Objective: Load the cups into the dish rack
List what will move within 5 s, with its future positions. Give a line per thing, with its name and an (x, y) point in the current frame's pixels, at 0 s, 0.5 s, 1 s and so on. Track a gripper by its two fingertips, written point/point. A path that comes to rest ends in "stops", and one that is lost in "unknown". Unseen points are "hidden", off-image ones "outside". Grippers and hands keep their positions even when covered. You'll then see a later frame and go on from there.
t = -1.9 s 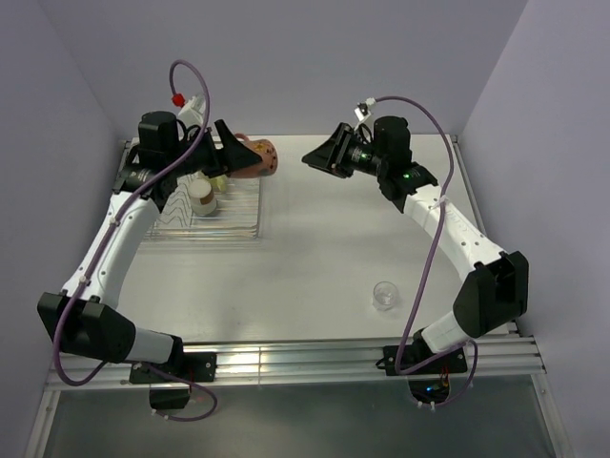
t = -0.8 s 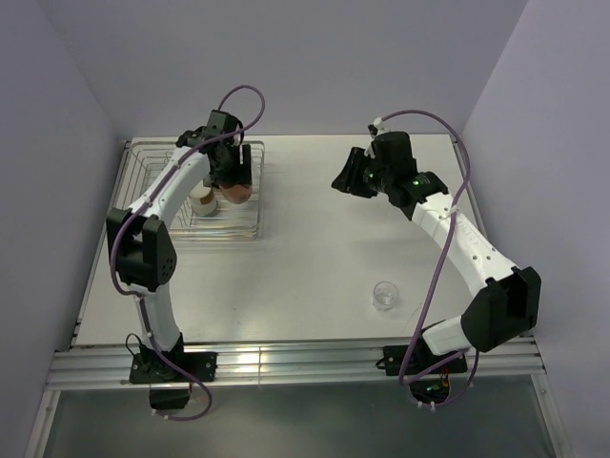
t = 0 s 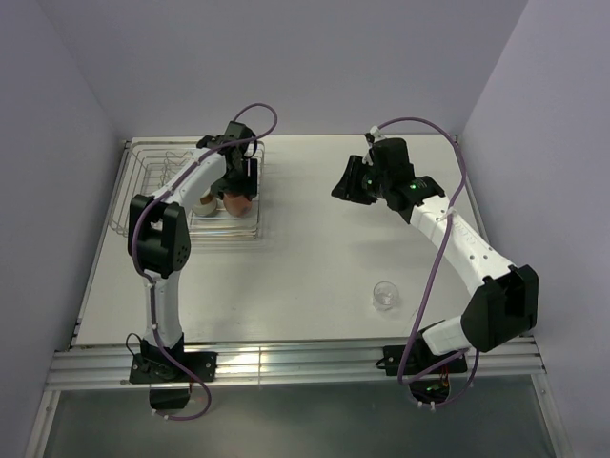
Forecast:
robot's left gripper: (224, 198)/(249, 199) (223, 199)/(249, 199) (219, 198)/(250, 199) (219, 194)/(250, 194) (220, 178)/(253, 176) (224, 170)/(255, 169) (225, 169)/(256, 168) (227, 171)/(255, 170) (229, 171)/(250, 170) (227, 174)/(248, 173) (228, 184)/(249, 182)

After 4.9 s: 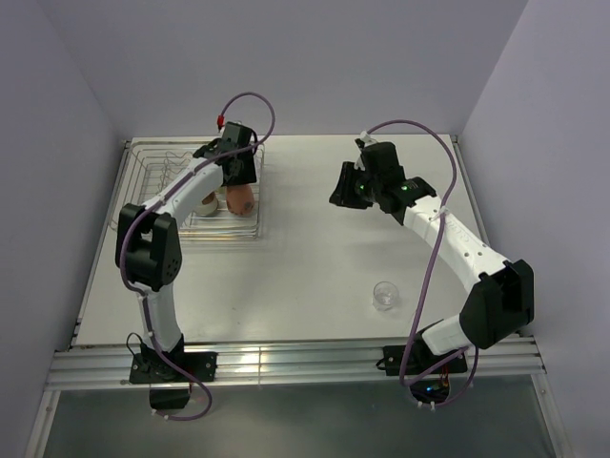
small clear glass: (385, 296) (385, 296) (385, 296) (385, 296) (385, 296) (385, 296) (385, 297) (353, 263) (286, 188) (251, 151) (241, 144)
robot's left gripper: (227, 183)/(248, 181) (229, 186)/(251, 183) (226, 197)/(255, 194) (215, 180)/(249, 175) (203, 169)/(239, 161) (207, 177)/(243, 170) (210, 178)/(245, 172) (209, 179)/(244, 173) (203, 159)/(221, 150) (218, 148)/(224, 142) (232, 151)/(237, 145)
robot's right gripper: (330, 200)/(338, 201) (329, 202)/(337, 202) (329, 202)/(337, 202) (338, 205)/(346, 206) (352, 247)/(362, 248) (366, 289)/(376, 291) (369, 295)/(379, 297) (367, 288)/(367, 288) (272, 168)/(272, 168) (250, 145)/(250, 145) (244, 137)/(244, 137)

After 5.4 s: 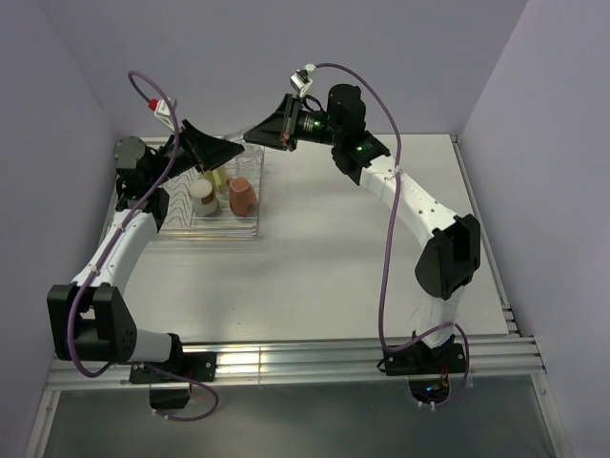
small clear glass: (238, 142) (236, 141) (232, 139) (199, 136) hidden hidden (148, 175) stops
robot's left gripper: (240, 150)/(242, 146) (240, 152)/(243, 148) (225, 148)/(231, 144) (148, 151)/(164, 139) (132, 165)/(148, 153) (132, 169)/(147, 158) (137, 182)/(153, 172) (140, 186)/(155, 177) (139, 188)/(157, 177) (138, 191)/(158, 178) (137, 186)/(157, 173)
robot's right gripper: (244, 137)/(244, 137) (245, 139)/(246, 140) (271, 137)/(276, 140) (307, 150)/(314, 153) (315, 163)/(322, 164) (315, 165)/(322, 166) (315, 169)/(322, 170) stops

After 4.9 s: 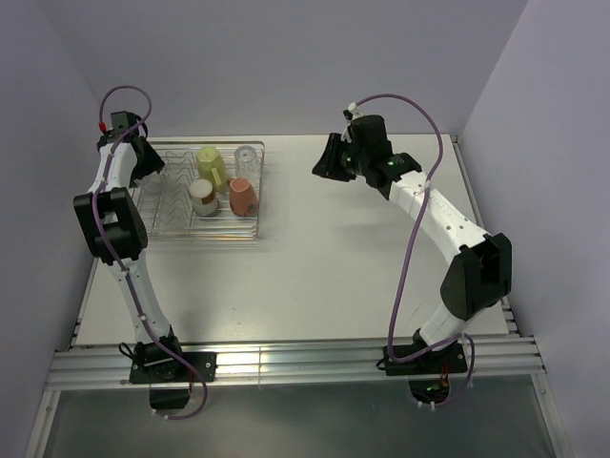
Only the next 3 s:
robot's left gripper: (137, 186)/(157, 173) (137, 179)/(157, 166) (138, 179)/(158, 166) (138, 179)/(159, 166) (134, 170)/(155, 155) (168, 144)/(194, 130) (213, 171)/(244, 168)
robot's right gripper: (314, 171)/(321, 172) (314, 171)/(321, 172) (314, 171)/(321, 172) (314, 171)/(321, 172) (314, 171)/(321, 172) (320, 170)/(328, 171) (344, 172)/(373, 175)

